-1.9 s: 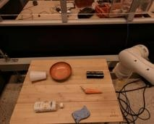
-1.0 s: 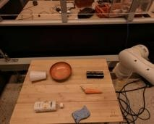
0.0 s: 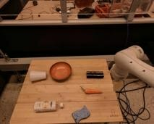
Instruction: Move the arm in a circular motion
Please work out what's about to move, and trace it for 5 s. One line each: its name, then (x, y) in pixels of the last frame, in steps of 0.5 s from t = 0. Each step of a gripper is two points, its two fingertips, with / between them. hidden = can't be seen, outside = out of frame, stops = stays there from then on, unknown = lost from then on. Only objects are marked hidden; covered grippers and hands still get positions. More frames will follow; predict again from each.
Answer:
robot's right gripper: (117, 90)/(112, 73) (113, 92)/(107, 74) (105, 94)/(98, 76) (98, 95)/(90, 77) (92, 94)/(83, 77) (84, 93)/(75, 77) (79, 89)/(70, 74) (81, 85)/(71, 71) (79, 81)/(69, 68) (79, 79)/(69, 67) (76, 73)/(72, 68)

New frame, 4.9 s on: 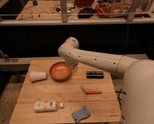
robot's right gripper: (76, 73)/(71, 68) (75, 70)/(74, 69) (83, 68)/(82, 68) (86, 69)/(86, 68) (92, 69)/(91, 68) (99, 71)/(99, 70) (104, 74)/(101, 69) (113, 81)/(105, 68) (116, 88)/(107, 73) (113, 92)/(104, 77) (110, 94)/(99, 79)

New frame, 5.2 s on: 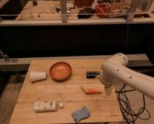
robot's right gripper: (107, 95)/(95, 80) (102, 96)/(89, 81) (97, 94)/(84, 81) (92, 92)/(79, 80) (88, 89)/(74, 78) (85, 87)/(71, 77) (82, 83)/(68, 74) (80, 80)/(66, 72) (81, 78)/(67, 70) (79, 75)/(70, 69) (77, 71)/(75, 70)

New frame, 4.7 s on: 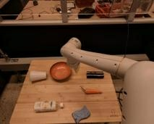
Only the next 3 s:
robot's right gripper: (78, 73)/(72, 69) (78, 70)/(76, 69) (82, 68)/(81, 68) (87, 69)/(86, 69) (91, 70)/(90, 69) (100, 71)/(99, 70) (105, 74)/(102, 70)

